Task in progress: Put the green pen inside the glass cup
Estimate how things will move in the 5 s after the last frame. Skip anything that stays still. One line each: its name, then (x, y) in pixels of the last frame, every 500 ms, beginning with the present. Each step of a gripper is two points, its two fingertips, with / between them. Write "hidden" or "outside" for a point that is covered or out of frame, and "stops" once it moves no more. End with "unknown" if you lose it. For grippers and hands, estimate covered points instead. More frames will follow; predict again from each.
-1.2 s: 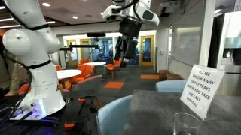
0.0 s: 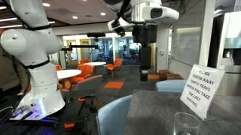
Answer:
green pen: hidden hidden hidden hidden hidden hidden hidden (195, 116) (206, 108) (202, 112) (200, 115)
gripper: (144, 80)/(142, 72) (154, 119)/(156, 103) outside/(155, 127) outside outside outside outside (205, 118)/(205, 115) (216, 109)/(216, 107) (211, 112)/(211, 110) (209, 114)/(209, 113)

